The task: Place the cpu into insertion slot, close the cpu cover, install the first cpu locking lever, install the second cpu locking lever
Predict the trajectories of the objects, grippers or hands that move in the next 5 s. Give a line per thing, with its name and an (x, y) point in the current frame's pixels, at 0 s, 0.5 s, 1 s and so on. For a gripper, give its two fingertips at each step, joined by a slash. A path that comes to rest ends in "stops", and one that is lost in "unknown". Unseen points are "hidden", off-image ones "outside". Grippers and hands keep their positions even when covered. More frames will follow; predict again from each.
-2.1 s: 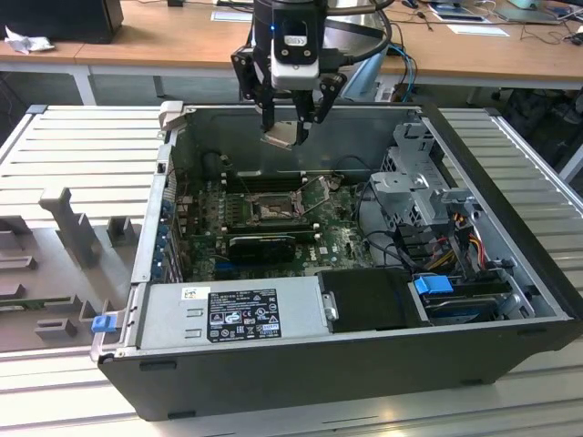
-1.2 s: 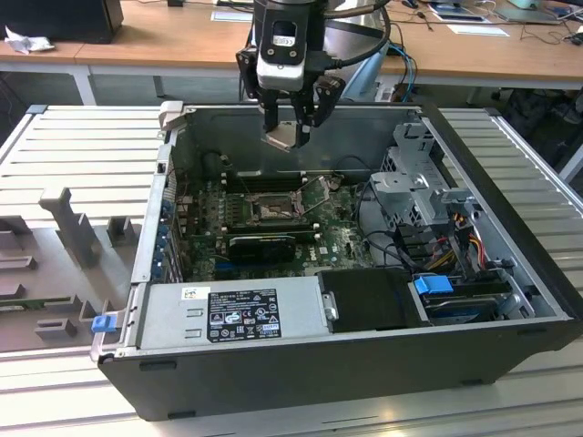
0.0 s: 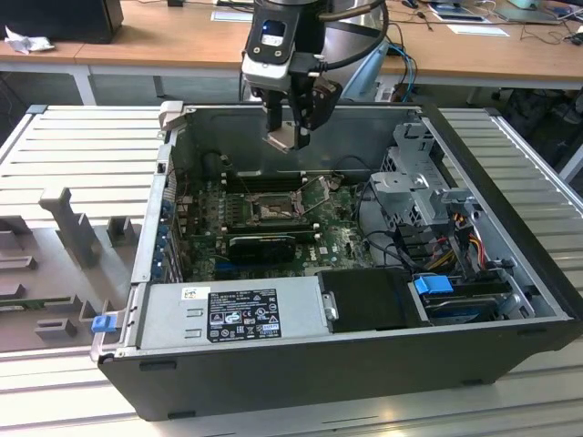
square silver CPU: (285, 137) (285, 137) (286, 138) (286, 139) (286, 140) (287, 141) (288, 142) (288, 147) (289, 152) (290, 156) (290, 159)
gripper: (299, 147)/(277, 132) (299, 148)/(278, 133) (299, 149)/(279, 133) (298, 150)/(280, 133) (298, 151)/(282, 134) (297, 153)/(283, 135) (297, 155)/(284, 136) (296, 161)/(284, 143) (295, 164)/(285, 145) (294, 167)/(287, 147) (293, 172)/(287, 153)

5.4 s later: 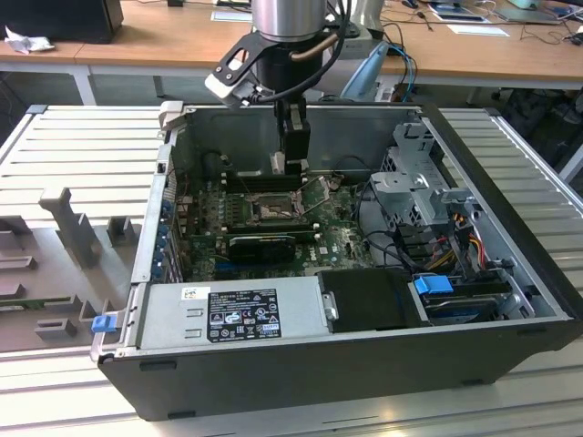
square silver CPU: (290, 162) (289, 166) (289, 170) (288, 174) (288, 178) (288, 182) (288, 184) (287, 188) (286, 192) stops
gripper: (292, 175)/(288, 155) (291, 179)/(288, 159) (291, 184)/(288, 165) (290, 189)/(287, 170) (290, 192)/(287, 172) (290, 195)/(287, 175) (289, 197)/(286, 177) (288, 201)/(286, 182) (288, 205)/(285, 185) stops

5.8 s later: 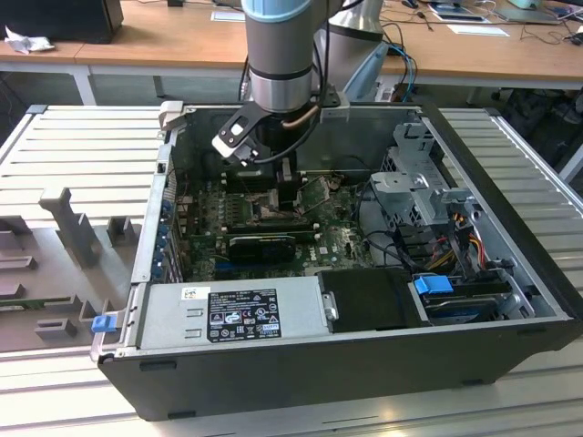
square silver CPU: (285, 198) (284, 200) (282, 202) (281, 203) (279, 204) stops
gripper: (285, 210)/(283, 191) (284, 210)/(282, 192) (282, 212)/(280, 194) (281, 214)/(279, 196) (279, 215)/(277, 196) stops

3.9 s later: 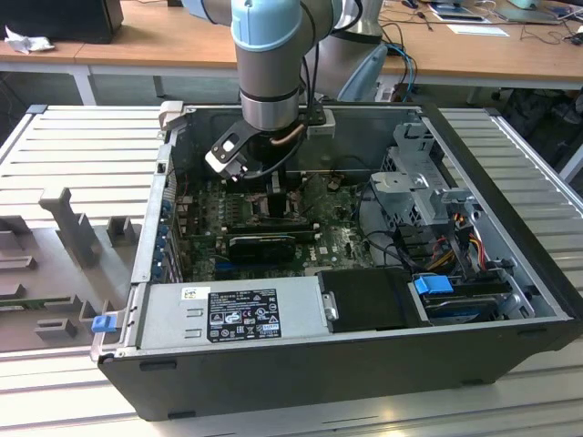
gripper: (276, 218)/(275, 200) (277, 219)/(275, 198) (277, 218)/(275, 197) (277, 217)/(275, 196) (277, 216)/(275, 195) (277, 214)/(275, 193) (277, 209)/(275, 197) (276, 204)/(276, 202) stops

